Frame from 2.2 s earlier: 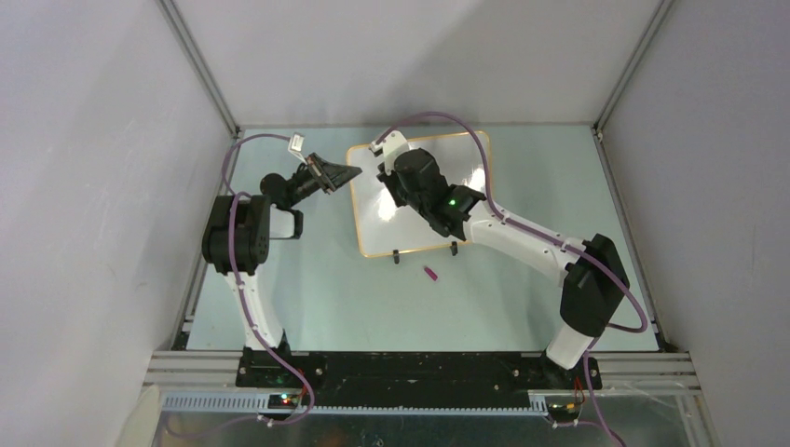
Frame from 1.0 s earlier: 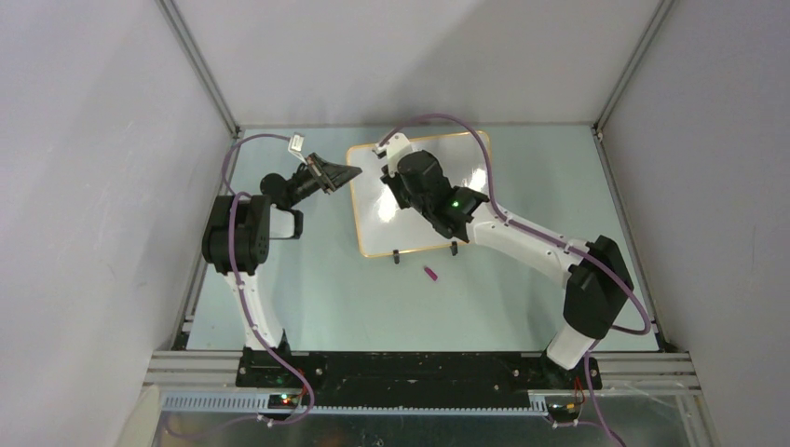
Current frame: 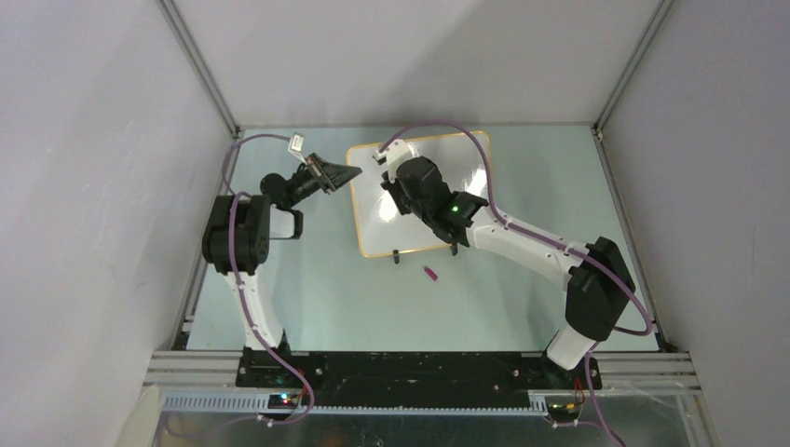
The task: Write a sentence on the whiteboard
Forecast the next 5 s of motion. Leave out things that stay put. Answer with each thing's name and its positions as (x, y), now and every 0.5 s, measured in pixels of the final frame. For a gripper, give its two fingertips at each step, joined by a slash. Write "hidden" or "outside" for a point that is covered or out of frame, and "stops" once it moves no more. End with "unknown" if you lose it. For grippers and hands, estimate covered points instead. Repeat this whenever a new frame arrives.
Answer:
marker pen: (386, 178) (388, 172) (389, 166) (391, 164) (396, 171) (394, 175) (399, 160) (402, 145) stops
robot's right gripper: (397, 189)/(399, 187) (398, 183)/(400, 182) (399, 179)/(401, 178) (401, 176)/(402, 175) (407, 184)/(409, 183) (405, 188)/(407, 187) (407, 172)/(409, 171) (409, 156)/(411, 155) stops

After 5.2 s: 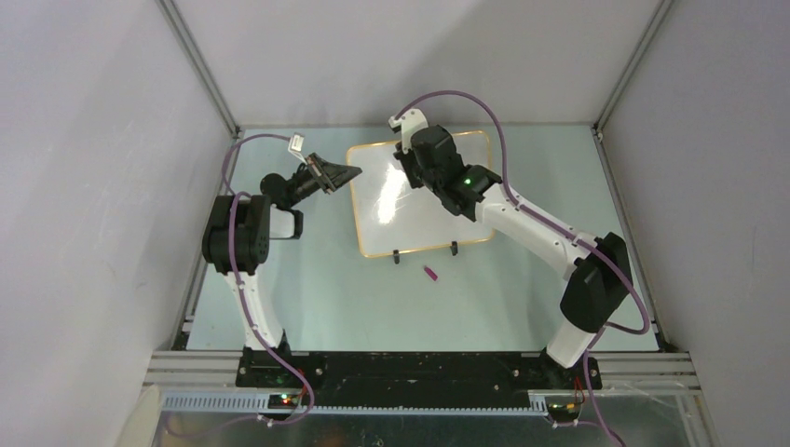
marker pen: (400, 148) (396, 153) (394, 156) (399, 153) (399, 160) (400, 167) (401, 156) (404, 147) (407, 141) (408, 148) (409, 161)
robot's right gripper: (409, 164)/(411, 163) (406, 166)/(408, 165) (405, 172)/(407, 171) (411, 169)/(412, 168) (411, 173)/(412, 172) (412, 185)/(413, 184) (410, 172)/(412, 171) (415, 159)/(417, 158) (418, 158)/(420, 158) (419, 165)/(421, 164) (420, 181)/(422, 180)

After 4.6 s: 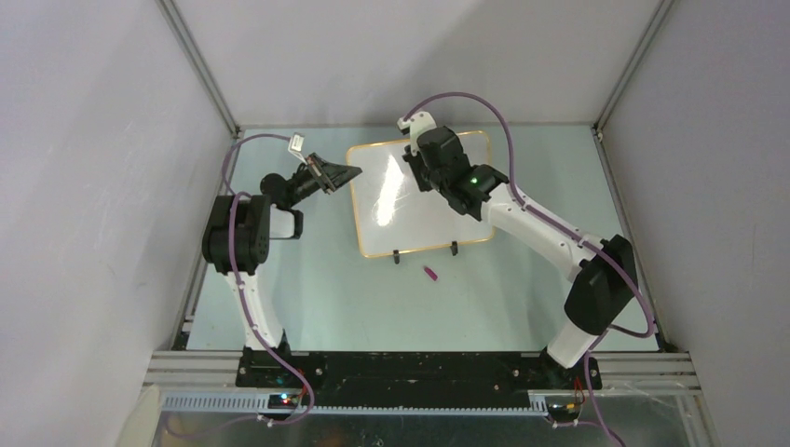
marker pen: (409, 151) (409, 165) (410, 162) (415, 153) (415, 151) (415, 153) (415, 155) (417, 153) (419, 151) stops
robot's right gripper: (420, 169)/(421, 168) (420, 184)/(422, 183) (421, 183)/(423, 182) (424, 170)/(426, 169) (424, 170)/(426, 169) (425, 173)/(427, 172) (425, 174)/(427, 173) (427, 173)/(429, 172) (430, 171)/(431, 170) stops

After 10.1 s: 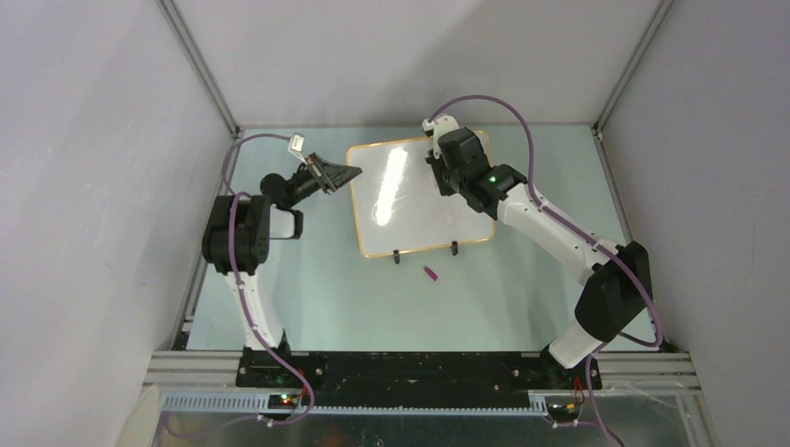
marker pen: (432, 154) (432, 154) (427, 158) (449, 151) (415, 188) (386, 203) (374, 210) (365, 213) (362, 211) (358, 209) (355, 208)
robot's right gripper: (442, 176)/(444, 176) (443, 176)/(445, 175) (440, 180)/(442, 179) (447, 169)/(449, 168) (417, 203)/(419, 202) (390, 213)/(391, 212) (383, 225)/(384, 224) (379, 219)/(380, 218) (375, 209)/(376, 208) stops

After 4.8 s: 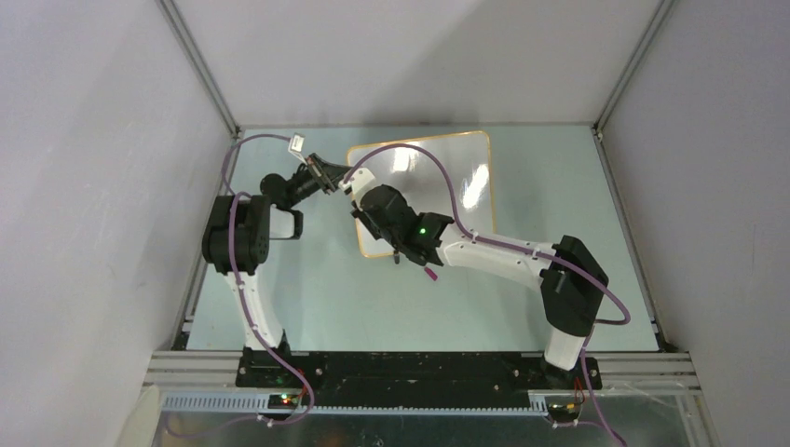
marker pen: (355, 207) (354, 210) (357, 213) (356, 214) (353, 214) (356, 208) (363, 200) (362, 196) (359, 192) (358, 198) (358, 207)

